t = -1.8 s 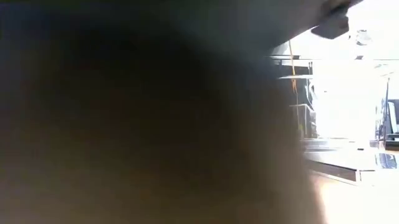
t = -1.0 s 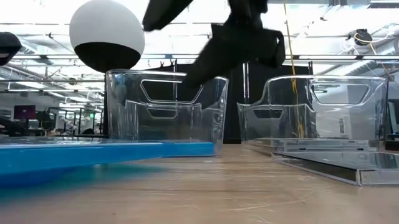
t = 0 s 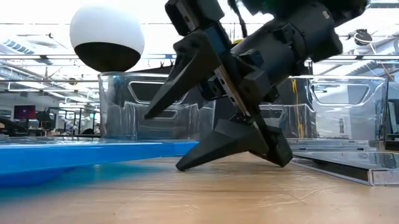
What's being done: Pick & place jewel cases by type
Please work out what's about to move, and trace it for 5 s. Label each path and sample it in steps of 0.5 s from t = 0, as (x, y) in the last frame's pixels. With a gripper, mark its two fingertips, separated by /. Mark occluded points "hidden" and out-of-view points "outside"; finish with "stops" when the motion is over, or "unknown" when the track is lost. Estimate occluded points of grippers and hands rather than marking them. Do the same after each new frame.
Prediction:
translucent blue disc case: (59, 151) (59, 151) (60, 151) (61, 150) (58, 152) (54, 154) (53, 155) (53, 155) (59, 148) (75, 117) (72, 88)
clear plastic bin: (158, 114) (154, 114) (152, 115) stops
translucent blue disc case: (154, 149) (150, 148) (147, 148) stops
black robot gripper: (146, 117)/(178, 167) (147, 126)/(179, 165) (148, 129)/(178, 164) (148, 130)/(176, 162) (140, 117)/(169, 152) (130, 101)/(160, 139) (142, 116)/(163, 147) (145, 123)/(168, 159) (138, 115)/(162, 158) (104, 87)/(119, 132) (86, 65)/(94, 89)

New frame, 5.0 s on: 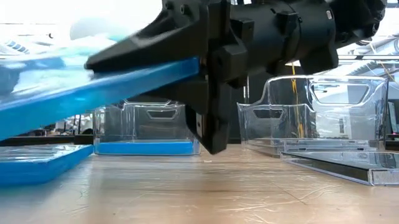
translucent blue disc case: (72, 88) hidden (78, 3) (97, 10) (116, 17) (128, 18) (127, 9) hidden hidden hidden hidden

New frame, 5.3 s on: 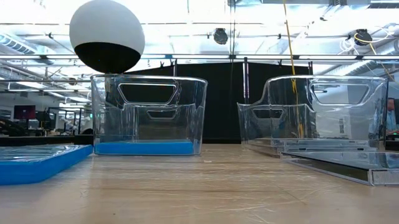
translucent blue disc case: hidden hidden hidden hidden hidden hidden hidden (167, 1) (162, 0) (152, 0) (147, 0)

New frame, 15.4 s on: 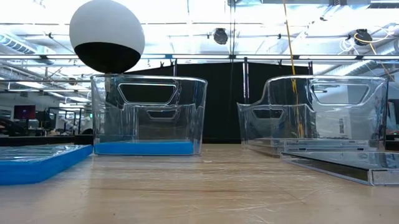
translucent blue disc case: hidden hidden (156, 1) (154, 30) (150, 67) (152, 95) (124, 116) (122, 116) (126, 130) (128, 139) (128, 139)
clear plastic bin: (149, 115) (149, 115) (149, 115) (149, 115) (149, 115) (149, 115) (133, 114) stops
translucent blue disc case: (144, 148) (144, 148) (144, 148) (144, 148) (144, 148) (144, 148) (130, 148) stops
black robot gripper: outside outside outside (168, 30)/(176, 34) (164, 47)/(173, 50) (166, 68)/(175, 72) (156, 86)/(165, 93) (153, 79)/(168, 92) (161, 32)/(176, 42) (166, 0)/(181, 9) outside

